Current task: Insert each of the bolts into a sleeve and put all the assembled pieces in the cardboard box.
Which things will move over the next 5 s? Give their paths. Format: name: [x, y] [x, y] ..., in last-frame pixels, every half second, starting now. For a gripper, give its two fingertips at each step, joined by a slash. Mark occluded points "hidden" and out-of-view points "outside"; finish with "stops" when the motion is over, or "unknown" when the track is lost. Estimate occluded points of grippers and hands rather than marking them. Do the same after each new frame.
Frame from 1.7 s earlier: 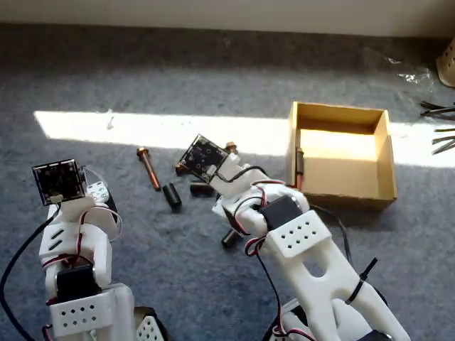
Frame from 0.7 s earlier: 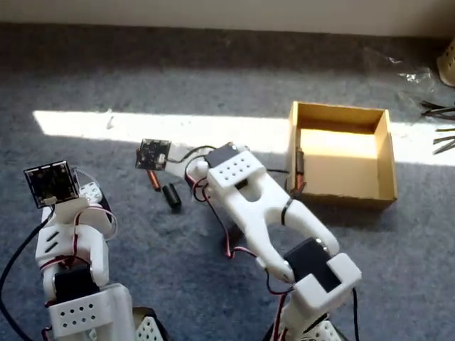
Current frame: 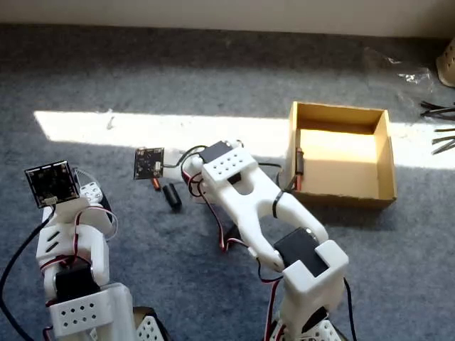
left gripper: [70, 172]/[76, 170] [70, 172]/[77, 170] [71, 172]/[77, 170] [71, 173]/[77, 170] [71, 173]/[77, 170] [71, 173]/[77, 170] [73, 170]/[80, 168] [79, 162]/[85, 161] [84, 155]/[90, 154] [86, 146]/[92, 145] [105, 146]/[113, 146]
right gripper: [201, 198]/[204, 178] [201, 198]/[203, 179] [200, 198]/[203, 180] [200, 198]/[202, 180] [200, 197]/[202, 182] [202, 191]/[205, 177] [212, 184]/[217, 171] [230, 189]/[239, 176] [249, 194]/[261, 182] [257, 200]/[272, 189] [253, 203]/[271, 194]

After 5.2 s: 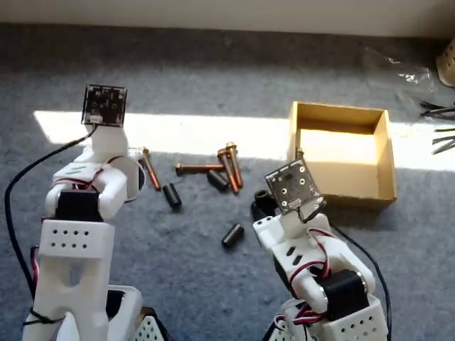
black sleeve: [264, 199] [262, 193] [252, 194] [242, 195] stops
left gripper: [117, 150]/[127, 151] [129, 151]/[147, 152] [133, 153]/[152, 155] [136, 156]/[158, 157] [134, 157]/[156, 153] [134, 158]/[155, 151] [142, 160]/[159, 155] [143, 159]/[158, 154] [142, 157]/[155, 153] [141, 151]/[151, 148] [139, 150]/[155, 147]
right gripper: [253, 203]/[272, 194] [252, 198]/[270, 188] [242, 198]/[260, 188] [232, 198]/[249, 188] [232, 199]/[249, 189] [232, 200]/[249, 190] stops

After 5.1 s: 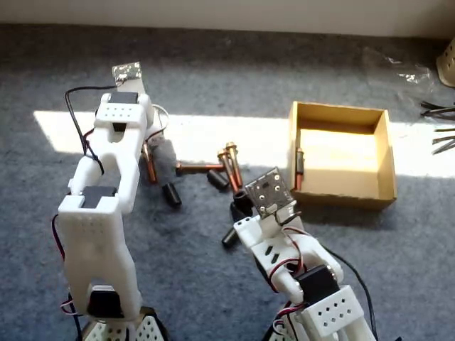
black sleeve: [242, 199] [242, 199] [242, 199] [241, 197] [218, 207] [206, 204] [209, 192] [213, 188] [215, 196] [215, 198] [214, 190]
copper bolt: [149, 162] [147, 164] [148, 165] [145, 167] [144, 138] [150, 126] [159, 122] [153, 114] [176, 133] [186, 153] [196, 161]
left gripper: [139, 150]/[156, 147] [138, 158]/[155, 155] [141, 158]/[154, 156] [139, 156]/[150, 158] [140, 124]/[151, 126] [147, 110]/[158, 113] [155, 107]/[168, 110] [146, 102]/[162, 104] [167, 118]/[184, 119] [176, 140]/[195, 143] [186, 147]/[205, 151]
right gripper: [232, 203]/[250, 193] [232, 203]/[250, 193] [232, 203]/[250, 193] [231, 200]/[248, 190] [209, 210]/[224, 199] [196, 206]/[211, 195] [199, 193]/[215, 183] [203, 189]/[220, 180] [204, 197]/[222, 187] [205, 199]/[223, 189] [203, 193]/[220, 181]

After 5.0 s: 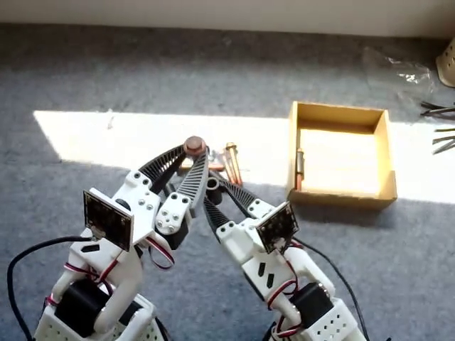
black sleeve: [214, 190] [209, 188] [211, 187] [214, 185] [213, 186] [213, 187] [212, 187] [212, 188] [224, 186] [252, 182] [280, 178]
copper bolt: [196, 161] [196, 160] [197, 162] [200, 166] [205, 170] [208, 174] [208, 177] [210, 182] [223, 184] [251, 180] [279, 177]
left gripper: [186, 147]/[205, 151] [187, 146]/[206, 149] [187, 149]/[207, 151] [188, 153]/[208, 156] [194, 158]/[213, 161] [198, 162]/[216, 165] [200, 161]/[220, 167] [198, 156]/[224, 166] [186, 151]/[214, 161] [178, 157]/[197, 163] [171, 163]/[180, 164]
right gripper: [203, 193]/[220, 181] [198, 190]/[213, 175] [200, 190]/[217, 175] [203, 190]/[223, 175] [203, 191]/[223, 178] [203, 192]/[223, 178] [203, 192]/[223, 178] [204, 193]/[223, 179] [215, 190]/[234, 178] [242, 182]/[262, 174] [269, 175]/[289, 170]

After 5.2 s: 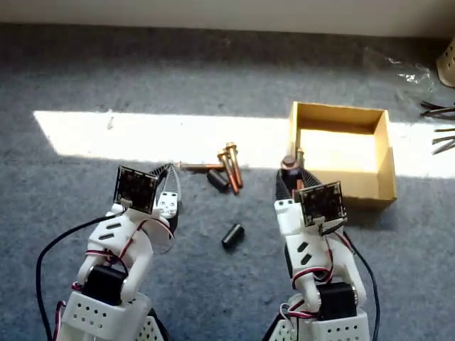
black sleeve: [291, 177] [302, 160] [313, 143] hidden hidden hidden [321, 163] hidden hidden [311, 163] [311, 163]
copper bolt: [291, 176] [302, 162] [313, 148] [315, 163] [317, 167] [319, 170] [322, 170] hidden hidden [311, 170] [311, 170]
left gripper: [168, 165]/[173, 165] [158, 168]/[163, 168] [148, 171]/[153, 171] [131, 170]/[136, 170] [132, 172]/[137, 172] [132, 172]/[137, 172] [132, 171]/[137, 171] [122, 172]/[128, 171] [117, 172]/[123, 171] [111, 174]/[117, 173] [105, 176]/[110, 175]
right gripper: [279, 172]/[300, 169] [292, 156]/[311, 154] [305, 141]/[321, 139] [309, 156]/[324, 155] [310, 160]/[326, 160] [310, 163]/[329, 162] [310, 163]/[333, 161] [294, 145]/[316, 141] [265, 138]/[284, 131] [230, 161]/[245, 150] [216, 183]/[229, 170]

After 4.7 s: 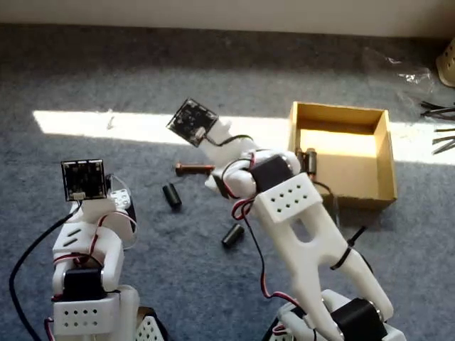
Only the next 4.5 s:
black sleeve: hidden hidden hidden [218, 180] [218, 180] hidden hidden hidden hidden [206, 161]
left gripper: [107, 175]/[113, 175] [103, 176]/[109, 175] [92, 177]/[98, 175] [92, 177]/[98, 175] [93, 177]/[99, 175] [93, 177]/[99, 175] [95, 177]/[100, 176] stops
right gripper: [218, 175]/[231, 162] [215, 189]/[227, 175] [209, 180]/[223, 166] [208, 181]/[223, 166] [209, 185]/[224, 170] [210, 186]/[224, 172] [212, 186]/[223, 174] [213, 186]/[223, 175] [210, 178]/[220, 167] [203, 169]/[214, 157]

